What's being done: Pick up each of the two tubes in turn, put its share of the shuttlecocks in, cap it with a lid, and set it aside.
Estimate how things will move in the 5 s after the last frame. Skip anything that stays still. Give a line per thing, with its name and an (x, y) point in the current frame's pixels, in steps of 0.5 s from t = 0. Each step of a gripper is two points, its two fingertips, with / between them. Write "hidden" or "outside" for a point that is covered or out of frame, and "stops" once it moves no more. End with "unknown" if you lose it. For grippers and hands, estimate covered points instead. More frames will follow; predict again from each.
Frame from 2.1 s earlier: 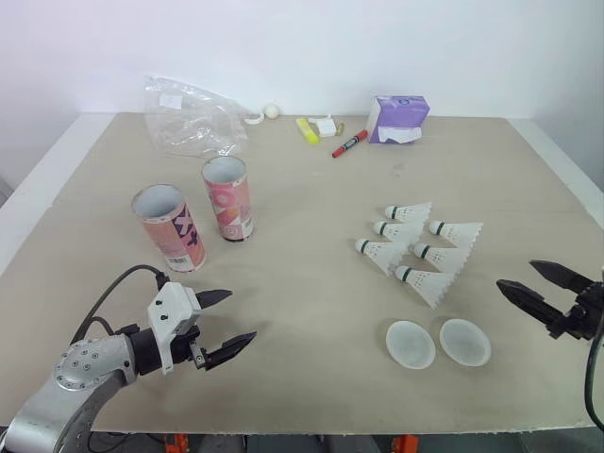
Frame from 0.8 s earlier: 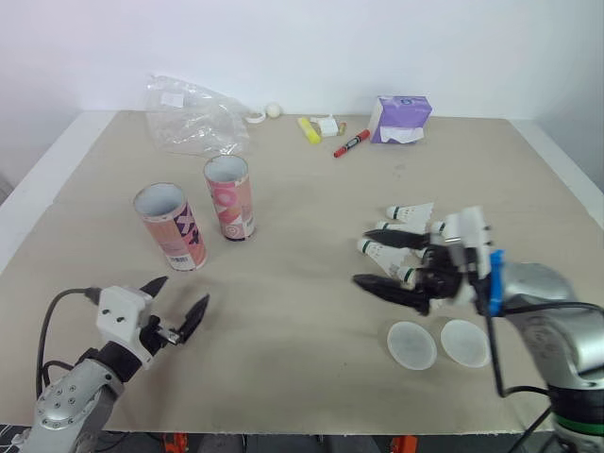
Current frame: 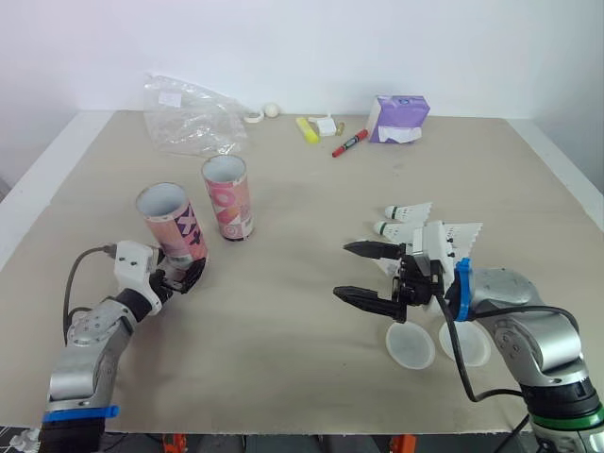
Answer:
pink tube with purple cross pattern: (174, 226) (176, 225) (180, 224) (184, 234) (229, 258) (279, 278) (296, 282) (301, 281) stops
left gripper: (168, 249)/(206, 258) (176, 241)/(214, 250) (180, 241)/(217, 251) (182, 249)/(216, 264) (221, 268)/(240, 294) (259, 283)/(262, 314) (270, 285)/(269, 316) (274, 285)/(273, 315) stops
right gripper: (333, 291)/(343, 246) (331, 291)/(343, 247) (330, 290)/(343, 247) (330, 293)/(341, 249) (342, 314)/(351, 262) (352, 328)/(361, 273) (376, 317)/(393, 269) (403, 304)/(432, 273) (415, 306)/(451, 293) (408, 295)/(448, 293) (416, 287)/(429, 286)

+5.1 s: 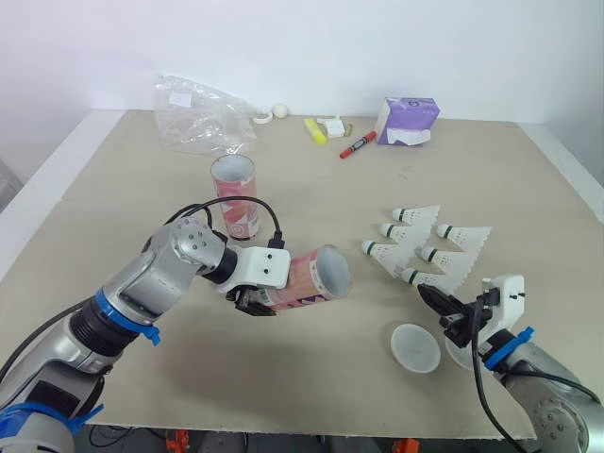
white shuttlecock: (433, 284) (401, 273) (368, 261) (332, 264) (323, 267) (324, 268) (324, 268) (325, 269) (321, 267) hidden hidden
white shuttlecock: (388, 256) (388, 256) (388, 256) (388, 256) (386, 254) (385, 254) (384, 241) (382, 225) (359, 253) (344, 258) (330, 264)
right gripper: (418, 285)/(426, 285) (388, 282)/(402, 274) (358, 280)/(378, 263) (354, 281)/(374, 231) (377, 275)/(410, 250) (368, 268)/(399, 257) (367, 252)/(385, 245) (370, 233)/(374, 229) (350, 272)/(378, 260) (397, 271)/(431, 260) (445, 269)/(484, 260)

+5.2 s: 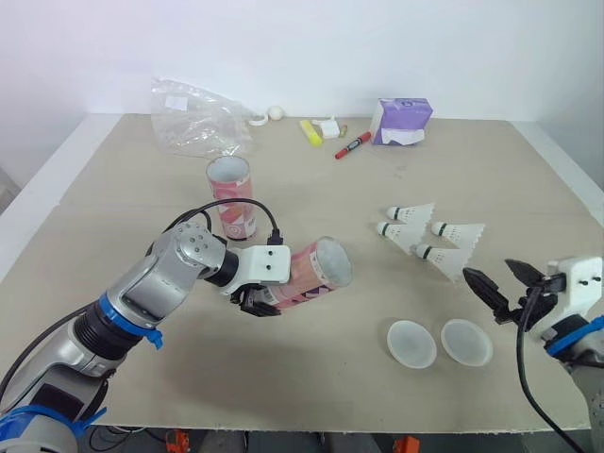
pink tube with purple cross pattern: (306, 275) (306, 275) (307, 276) (308, 276) (309, 276) (312, 276) (313, 277) (314, 275) (311, 274) (314, 274) (330, 278)
white shuttlecock: (445, 259) (445, 259) (446, 258) (428, 236) (392, 232) (348, 258) (334, 266) (328, 267) hidden hidden hidden
left gripper: (280, 284)/(281, 314) (280, 284)/(281, 314) (281, 284)/(282, 314) (282, 284)/(283, 314) (284, 284)/(285, 314) (286, 285)/(287, 315) (287, 285)/(288, 315) (287, 284)/(289, 314) (286, 282)/(287, 312) (291, 283)/(295, 315) (312, 288)/(320, 323)
right gripper: (463, 269)/(505, 260) (430, 274)/(464, 263) (431, 262)/(440, 261) (419, 249)/(442, 244) (388, 253)/(421, 242) (355, 291)/(365, 250) (364, 274)/(365, 231) (342, 263)/(342, 243) (307, 273)/(307, 265) (315, 280)/(315, 272) (366, 287)/(366, 280)

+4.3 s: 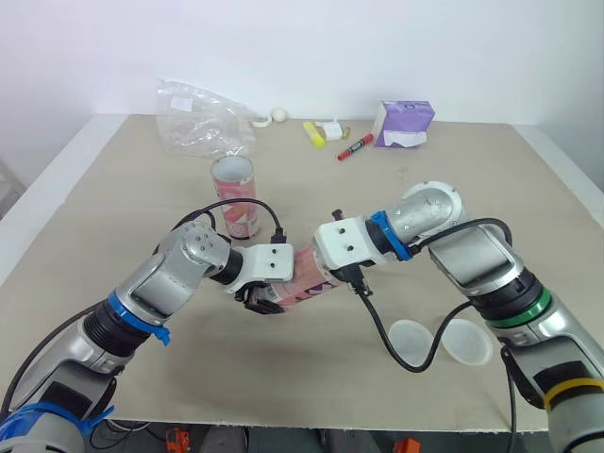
pink tube with purple cross pattern: (308, 273) (323, 276) (339, 280) (346, 277) (346, 269) (349, 271) stops
round translucent white lid: (412, 344) (414, 344) (416, 345) (416, 345) (416, 345) (416, 345) (416, 345) (415, 348) (399, 321) (379, 286) (359, 252)
left gripper: (283, 281)/(285, 311) (304, 286)/(310, 320) (324, 291)/(335, 328) (335, 287)/(349, 324) (340, 278)/(356, 311) (343, 279)/(358, 311) (343, 279)/(358, 311) stops
right gripper: (294, 277)/(294, 269) (346, 284)/(346, 277) (397, 291)/(397, 285) (418, 311)/(419, 290) (420, 337)/(421, 294) (401, 342)/(405, 298) (408, 339)/(411, 314) (408, 331)/(410, 322) (391, 303)/(392, 296) (370, 269)/(371, 262) (349, 236)/(349, 228)

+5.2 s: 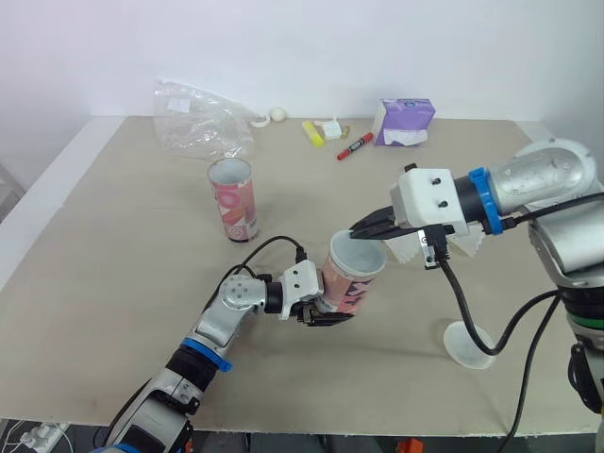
pink tube with purple cross pattern: (350, 273) (347, 273) (346, 273) (346, 273) (345, 274) (343, 275) (341, 278) (339, 281) (340, 281) (341, 282) (330, 280)
round translucent white lid: (359, 252) (355, 249) (354, 250) (352, 252) (351, 253) (349, 255) (347, 258) (344, 260) (346, 260) (347, 260) (333, 259)
left gripper: (341, 282)/(355, 315) (340, 281)/(354, 314) (339, 281)/(353, 314) (339, 281)/(353, 314) (338, 281)/(352, 314) (337, 281)/(351, 317) (336, 282)/(349, 322) (334, 282)/(346, 327) (328, 273)/(335, 323) (304, 266)/(310, 314) (294, 275)/(301, 325)
right gripper: (349, 236)/(349, 228) (347, 245)/(342, 209) (341, 233)/(341, 226) (335, 247)/(335, 241) (333, 253)/(333, 247) (341, 264)/(342, 257) (356, 283)/(358, 273) (371, 302)/(375, 290) (349, 331)/(359, 285) (323, 321)/(347, 282) (303, 315)/(332, 278)

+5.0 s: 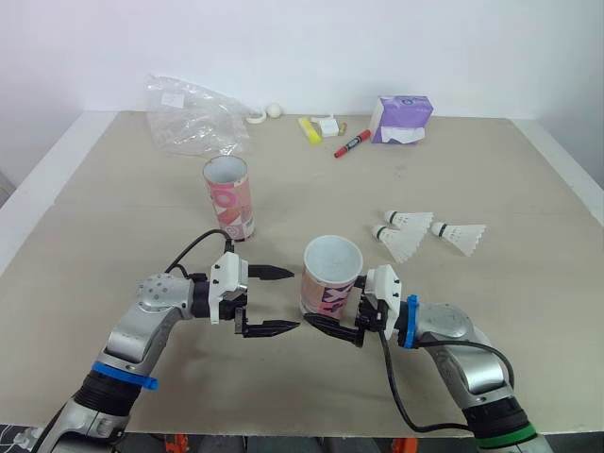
pink tube with purple cross pattern: (330, 280) (326, 280) (346, 269) (385, 259) (468, 264) (552, 268) (586, 272) (591, 278) (586, 280) stops
round translucent white lid: (333, 259) (328, 259) (351, 249) (375, 238) hidden hidden hidden hidden hidden hidden hidden
left gripper: (294, 275)/(301, 325) (291, 277)/(297, 326) (294, 276)/(300, 326) (297, 274)/(304, 324) (302, 273)/(310, 323) (308, 271)/(316, 322) (311, 270)/(320, 320) (316, 264)/(325, 315) (316, 257)/(328, 307) (309, 250)/(324, 296) (302, 243)/(320, 286)
right gripper: (303, 315)/(332, 278) (292, 315)/(324, 283) (305, 302)/(338, 276) (338, 288)/(370, 267) (425, 280)/(457, 265) (511, 272)/(544, 263) (544, 272)/(582, 265) (539, 283)/(595, 276) (526, 295)/(583, 281) (464, 296)/(506, 272) (402, 296)/(429, 262)

